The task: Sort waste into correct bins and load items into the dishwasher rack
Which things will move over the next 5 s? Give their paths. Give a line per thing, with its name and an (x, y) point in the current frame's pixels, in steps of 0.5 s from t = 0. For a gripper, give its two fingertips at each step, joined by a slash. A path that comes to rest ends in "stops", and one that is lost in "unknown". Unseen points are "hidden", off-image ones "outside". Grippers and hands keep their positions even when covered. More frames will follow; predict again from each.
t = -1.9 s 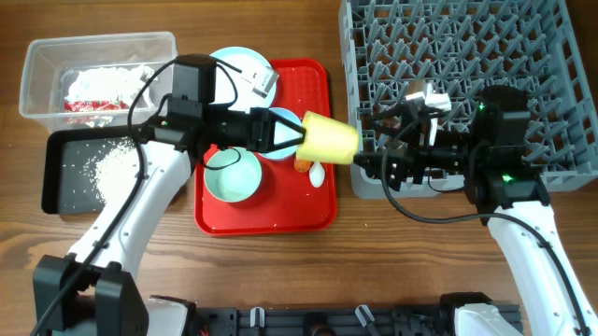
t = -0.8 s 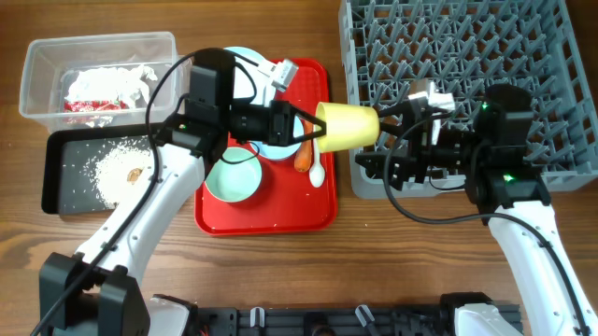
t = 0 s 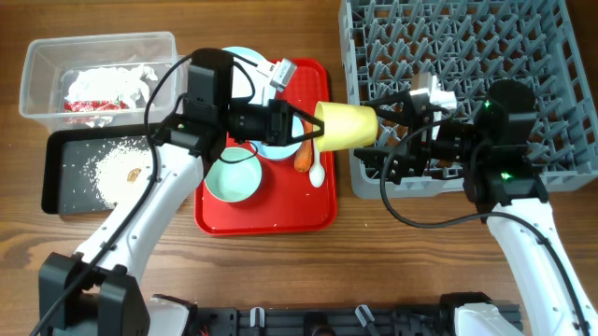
yellow cup: (346, 127) (356, 130) (353, 127) (359, 107) (427, 93) (542, 89) hidden (536, 128) stops
robot's left gripper: (327, 129)/(327, 129) (338, 134)/(338, 134) (338, 135)/(341, 136) (302, 139)/(315, 136) (241, 142)/(264, 135) (230, 139)/(254, 132) (230, 140)/(254, 133) (229, 142)/(253, 136) (229, 143)/(254, 135) (224, 143)/(253, 135) (206, 153)/(242, 142)
robot's right gripper: (351, 148)/(361, 101) (352, 146)/(357, 110) (353, 140)/(356, 115) (356, 115)/(369, 95) (416, 99)/(444, 94) (537, 97)/(573, 108) (543, 112)/(574, 125) (527, 99)/(575, 122) (508, 94)/(553, 115) (438, 94)/(477, 105) (321, 100)/(360, 80)

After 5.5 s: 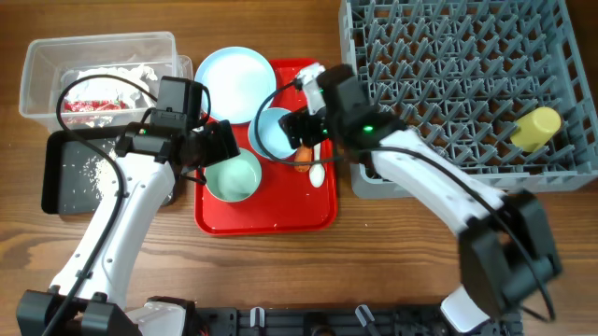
light blue bowl: (276, 133) (276, 133) (278, 138) (335, 55) (540, 21) (557, 59) (524, 72) (496, 79) stops
robot's right gripper: (278, 119)/(312, 99) (289, 123)/(307, 115) (298, 120)/(299, 120) (381, 34)/(382, 33) (562, 19)/(563, 19) (562, 52)/(563, 52) (516, 48)/(538, 42) (505, 27)/(527, 35) (494, 33)/(520, 27) (460, 55)/(499, 34) (385, 85)/(434, 65)

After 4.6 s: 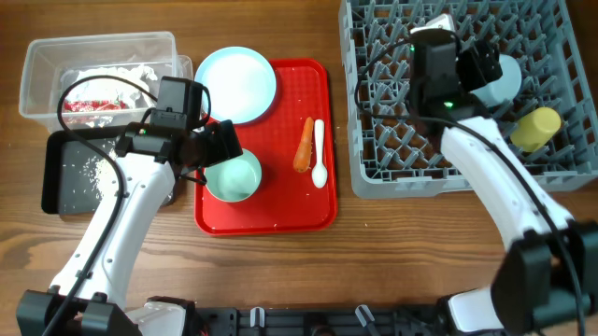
mint green bowl: (233, 175) (233, 175) (233, 175) (233, 175) (233, 175) (233, 176) (237, 175) (302, 104) (412, 60) (485, 74) (462, 83)
robot's left gripper: (194, 157)/(235, 143) (193, 157)/(234, 143) (162, 165)/(203, 143) (129, 181)/(167, 151) (123, 185)/(159, 153) stops
robot's right gripper: (453, 58)/(495, 38) (367, 80)/(415, 61) (299, 120)/(338, 97) (251, 154)/(285, 131) (240, 165)/(263, 152) (252, 164)/(258, 161) (256, 163)/(256, 163) (304, 81)/(305, 80) (498, 33)/(499, 33) (495, 64)/(495, 64) (470, 74)/(470, 74)

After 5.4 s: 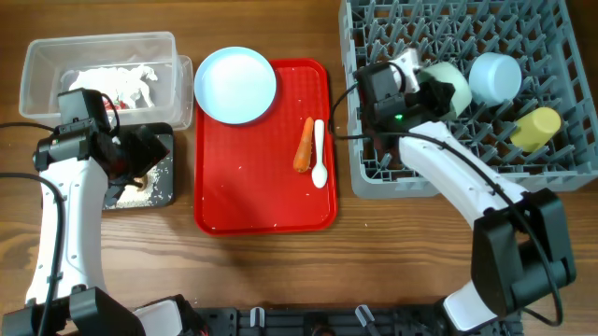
mint green bowl: (443, 91) (425, 119) stops
light blue plate: (235, 85) (235, 85) (235, 85) (235, 85) (235, 85) (236, 91) (247, 88) (310, 29) (427, 3) (460, 12) (439, 25)
robot's right gripper: (442, 82)/(450, 77) (380, 88)/(415, 67) (286, 66)/(325, 40) (255, 60)/(288, 40) (255, 92)/(282, 76) (266, 86)/(273, 83) (277, 73)/(277, 73) outside outside outside outside

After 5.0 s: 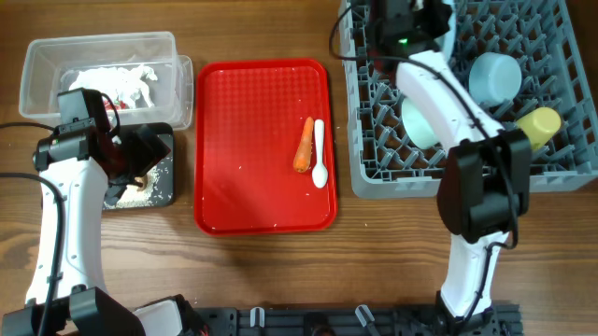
light blue plate: (439, 25) (420, 34) hidden hidden hidden (420, 34) stops
robot's left gripper: (126, 184)/(162, 151) (126, 184)/(162, 151) (131, 181)/(167, 149) (219, 135)/(263, 127) (266, 114)/(310, 120) (274, 119)/(316, 126) (279, 138)/(319, 145) (289, 150)/(309, 154) (286, 157)/(301, 160) (266, 148)/(276, 149) (192, 150)/(204, 148)
robot's right gripper: outside (406, 29)/(440, 3) (356, 63)/(406, 40) (416, 91)/(469, 83) (419, 99)/(472, 94) stops

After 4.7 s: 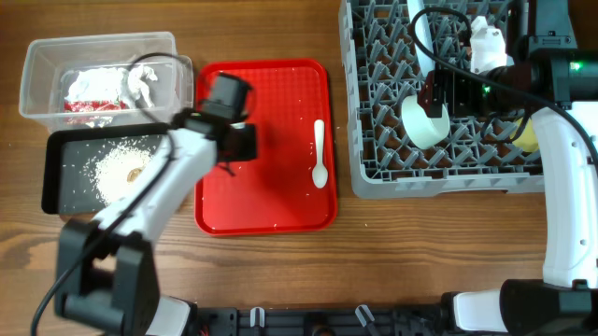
robot's left gripper: (235, 147)/(246, 147) (158, 154)/(170, 149) (95, 174)/(104, 165) (105, 186)/(112, 177) (104, 191)/(117, 174) (98, 195)/(120, 166) (126, 171)/(164, 141) (155, 177)/(197, 154) stops
robot's right gripper: (419, 99)/(472, 94) (419, 99)/(472, 94) (419, 99)/(472, 94) (419, 99)/(472, 94) (419, 99)/(472, 94) (419, 99)/(472, 94) (416, 93)/(467, 88) (320, 106)/(367, 87) (271, 150)/(315, 141) (282, 162)/(324, 156) (289, 169)/(331, 164)

